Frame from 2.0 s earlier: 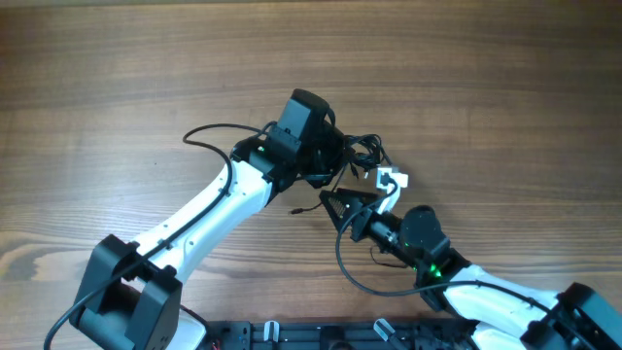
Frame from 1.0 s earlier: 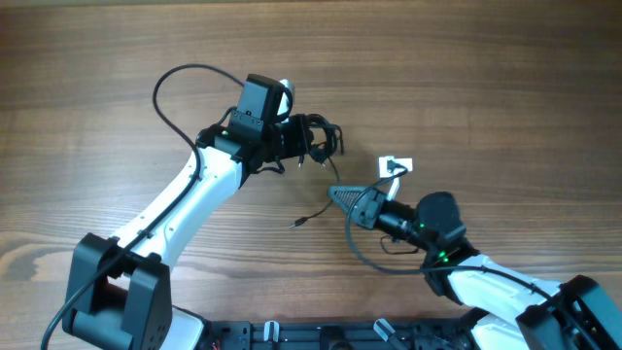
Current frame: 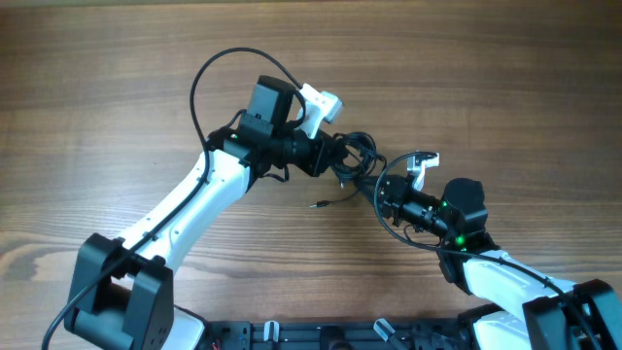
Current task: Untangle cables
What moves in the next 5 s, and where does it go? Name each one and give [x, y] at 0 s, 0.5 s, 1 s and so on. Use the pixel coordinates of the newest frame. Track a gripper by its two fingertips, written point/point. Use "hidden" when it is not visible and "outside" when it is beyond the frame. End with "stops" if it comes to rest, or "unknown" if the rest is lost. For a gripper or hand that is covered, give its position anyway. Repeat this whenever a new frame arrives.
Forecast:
tangled black cables: [354, 161] [356, 174] [356, 179] [338, 162] [313, 148] [320, 163] [336, 178] [342, 157] [308, 126] [299, 129] [318, 146]
robot's left gripper: [346, 152]/[346, 152] [352, 170]/[352, 170] [361, 179]/[361, 179] [327, 148]/[327, 149] [297, 136]/[297, 136] [293, 162]/[293, 161] [320, 178]/[320, 178] [328, 141]/[328, 140] [276, 106]/[276, 106] [278, 119]/[278, 118] [311, 141]/[312, 141]
robot's right gripper: [357, 180]/[357, 180] [359, 176]/[359, 176] [361, 169]/[362, 181] [365, 156]/[367, 181] [343, 179]/[351, 195] [303, 207]/[326, 195] [317, 195]/[332, 189] [319, 207]/[319, 207] [315, 220]/[328, 216] [311, 199]/[332, 197] [332, 170]/[336, 189]

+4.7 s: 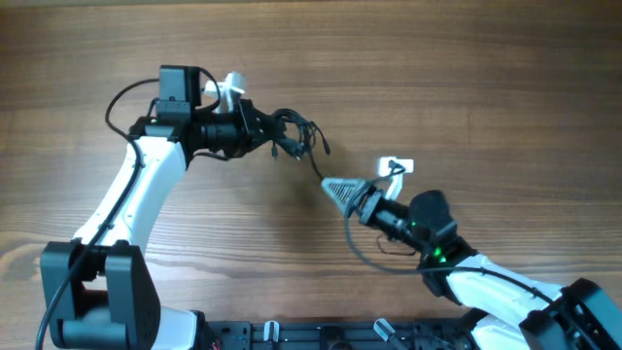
tangled black cables: [295, 135] [333, 154] [350, 161] [353, 161] [357, 161] [355, 159] [334, 149] [320, 157] [340, 172] [360, 187] [358, 181]
robot's left gripper: [285, 129]/[285, 129] [334, 151]/[335, 151] [330, 155]/[341, 148] [321, 166]/[341, 155] [312, 166]/[340, 147] [337, 164]/[350, 153] [309, 137]/[310, 136] [308, 150]/[309, 150] [348, 189]/[349, 189] [334, 173]/[354, 177] [348, 178]/[365, 169]
robot's right gripper: [326, 181]/[340, 190] [333, 172]/[336, 190] [338, 179]/[339, 180] [349, 169]/[349, 170] [349, 168]/[349, 168] [344, 169]/[344, 169] [332, 171]/[342, 184] [360, 173]/[370, 165] [361, 181]/[362, 179] [368, 168]/[369, 168] [377, 163]/[378, 163]

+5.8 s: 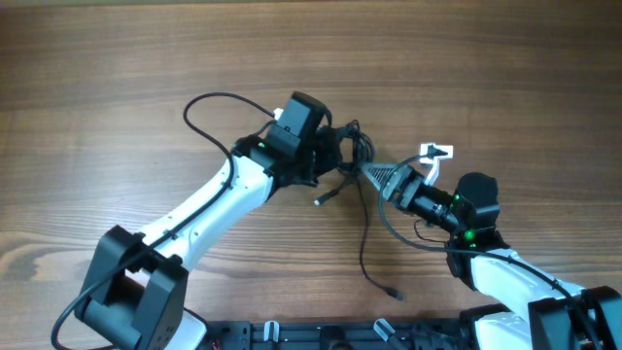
tangled black cables: [356, 171] [356, 167] [360, 167] [362, 167] [367, 167] [377, 172] [381, 177] [385, 182] [368, 183] [354, 184] [362, 190]
robot's left gripper: [337, 156]/[337, 155] [338, 155]/[338, 155] [345, 157]/[345, 157] [344, 154]/[345, 154] [355, 152]/[355, 152] [370, 166]/[370, 166] [375, 180]/[375, 180] [380, 186]/[380, 186] [335, 160]/[335, 160] [341, 184]/[341, 184] [345, 186]/[345, 186]
robot's right gripper: [363, 168]/[374, 177] [333, 188]/[351, 183] [348, 176]/[353, 176] [345, 180]/[346, 180] [366, 181]/[366, 181] [374, 170]/[374, 171] [379, 169]/[379, 169] [377, 167]/[378, 175] [375, 161]/[379, 179] [373, 158]/[393, 155] [368, 165]/[386, 147]

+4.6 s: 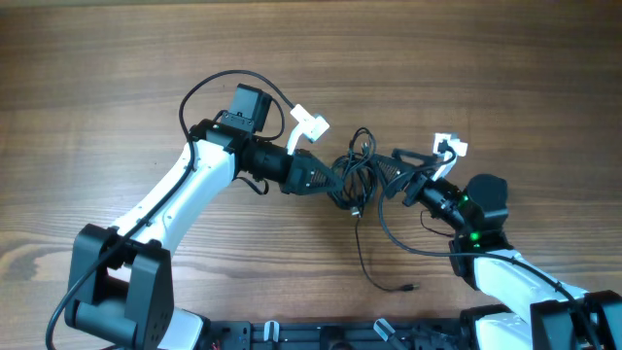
tangled black cables: [356, 185] [364, 192] [372, 199] [373, 198] [374, 196] [374, 194] [362, 184] [358, 175] [355, 176] [363, 187] [373, 200]
robot's left gripper: [342, 184]/[342, 184] [348, 189]/[348, 189] [361, 204]/[361, 204] [371, 217]/[371, 217] [372, 218]/[372, 218] [363, 204]/[363, 204] [347, 184]/[347, 184] [348, 175]/[348, 175] [338, 170]/[338, 170] [364, 194]/[364, 195] [366, 195]/[367, 195]
robot's right gripper: [373, 157]/[394, 151] [367, 169]/[384, 148] [367, 171]/[383, 146] [371, 168]/[384, 143] [391, 144]/[408, 151] [448, 138]/[466, 160] [409, 162]/[421, 174] [392, 194]/[396, 186] [394, 198]/[395, 182] [376, 178]/[378, 172] [372, 176]/[375, 173]

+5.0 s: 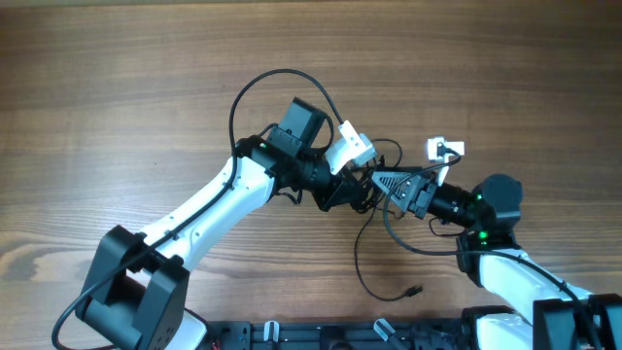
tangled black cables: [373, 200] [374, 202] [374, 202] [374, 202] [373, 202] [371, 204] [385, 197] [378, 195] [376, 180] [376, 175] [377, 180]
robot's left gripper: [366, 195]/[367, 195] [367, 199]/[367, 200] [363, 202]/[364, 203] [363, 202]/[364, 202] [364, 202]/[364, 202] [363, 202]/[363, 202] [363, 214]/[363, 215] [357, 211]/[357, 211] [358, 171]/[358, 172] [355, 174]/[355, 175] [372, 187]/[372, 187]
robot's right gripper: [372, 176]/[375, 173] [370, 178]/[370, 178] [375, 185]/[376, 180] [377, 176]/[380, 172] [368, 179]/[371, 176] [367, 174]/[367, 174] [432, 139]/[432, 139] [481, 143]/[481, 146] [445, 162]/[451, 171] [438, 155]/[440, 150] [410, 157]/[411, 169]

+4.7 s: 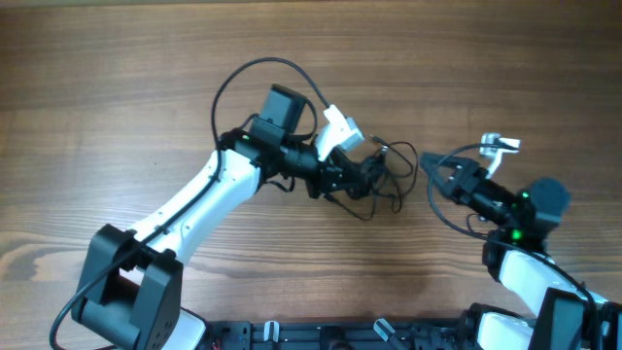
tangled black cables: [377, 177] [377, 183] [388, 196] [398, 209] [397, 212] [399, 203] [406, 193] [400, 198] [402, 208] [408, 216] [412, 212]
robot's left gripper: [365, 180]/[365, 180] [371, 186]/[371, 186] [389, 208]/[390, 208] [397, 224]/[397, 224] [367, 240]/[367, 240] [348, 217]/[348, 217] [392, 213]/[392, 213] [384, 208]/[384, 208] [395, 223]/[395, 223] [400, 231]/[400, 231] [405, 237]/[405, 237]
robot's right gripper: [422, 157]/[421, 161] [409, 158]/[410, 171] [392, 161]/[395, 172] [397, 152]/[397, 152] [495, 126]/[495, 127] [518, 156]/[517, 157] [463, 136]/[463, 159] [429, 145]/[433, 159] [395, 169]/[400, 179] [395, 164]/[395, 164] [390, 151]/[390, 151]

